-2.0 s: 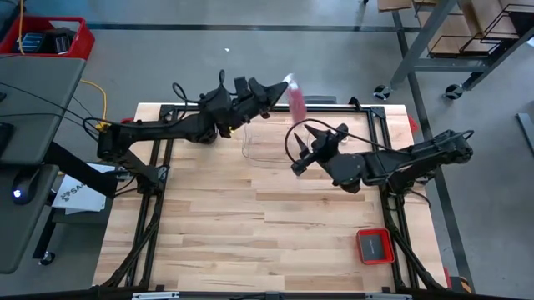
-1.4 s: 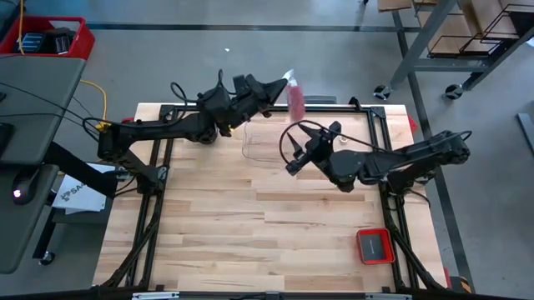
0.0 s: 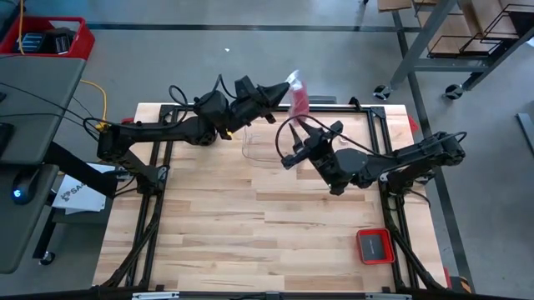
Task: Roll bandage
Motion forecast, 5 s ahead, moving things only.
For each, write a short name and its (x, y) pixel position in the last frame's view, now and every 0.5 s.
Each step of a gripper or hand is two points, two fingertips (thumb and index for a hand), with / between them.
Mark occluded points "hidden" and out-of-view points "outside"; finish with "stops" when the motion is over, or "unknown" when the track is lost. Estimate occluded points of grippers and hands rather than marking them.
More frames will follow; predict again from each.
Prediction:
clear bag with red bandage: (299, 99) (292, 103) (295, 113) (299, 125) (300, 123) (292, 142) (284, 151) (284, 148) (281, 144) (272, 142) (274, 146)
robot's left gripper: (290, 84)/(290, 84) (288, 78)/(288, 78) (291, 83)/(291, 83) (292, 95)/(292, 95) (292, 94)/(292, 94) (288, 115)/(288, 115) (275, 132)/(275, 132) (280, 134)/(280, 134) (272, 127)/(272, 127) (260, 135)/(260, 137) (259, 128)/(261, 139)
robot's right gripper: (290, 124)/(297, 119) (303, 123)/(303, 123) (305, 128)/(305, 128) (306, 135)/(306, 135) (303, 137)/(307, 135) (310, 141)/(322, 135) stops

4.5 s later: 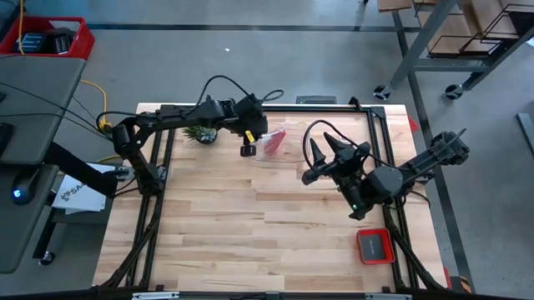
clear bag with red bandage: (272, 142) (274, 146) (277, 150) (279, 154) (279, 158) (279, 163) (284, 188) (285, 197) (284, 203) stops
clear plastic container: (276, 144) (276, 144) (276, 144) (276, 145) (278, 148) (279, 152) (284, 178) (283, 187) (282, 192) stops
robot's left gripper: (260, 135)/(260, 137) (259, 128)/(261, 139) (246, 118)/(251, 123) (246, 96)/(246, 96) (254, 112)/(254, 112) (254, 132)/(254, 132) (256, 154)/(256, 154) (246, 166)/(246, 166) (237, 152)/(237, 152) (236, 157)/(236, 157) (231, 171)/(231, 171)
robot's right gripper: (313, 138)/(325, 133) (313, 138)/(325, 133) (328, 99)/(330, 99) (308, 90)/(308, 90) (295, 115)/(295, 115) (291, 134)/(291, 134) (283, 153)/(283, 153) (270, 166)/(270, 166) (260, 166)/(260, 166) (276, 149)/(276, 149) (303, 135)/(303, 135)

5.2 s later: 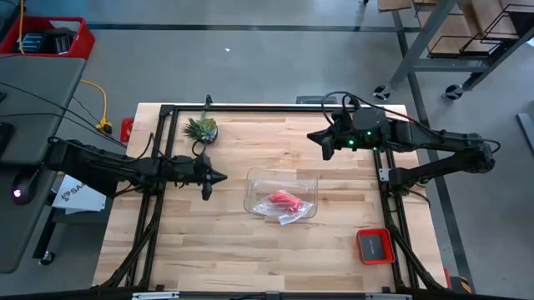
robot's left gripper: (227, 178)/(227, 178) (224, 184)/(224, 184) (218, 187)/(218, 187) (212, 176)/(212, 176) stops
robot's right gripper: (307, 135)/(307, 135) (309, 136)/(309, 136) (312, 137)/(312, 137) (311, 139)/(311, 139) (314, 144)/(314, 144) (324, 163)/(324, 163) (332, 174)/(332, 174) (331, 186)/(331, 186) (330, 184)/(330, 184) (333, 180)/(333, 180) (333, 180)/(333, 180)

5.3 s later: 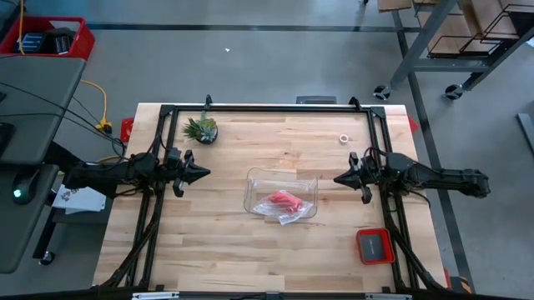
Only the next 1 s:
human hand: outside (35, 262)/(48, 257) (19, 220)/(33, 209)

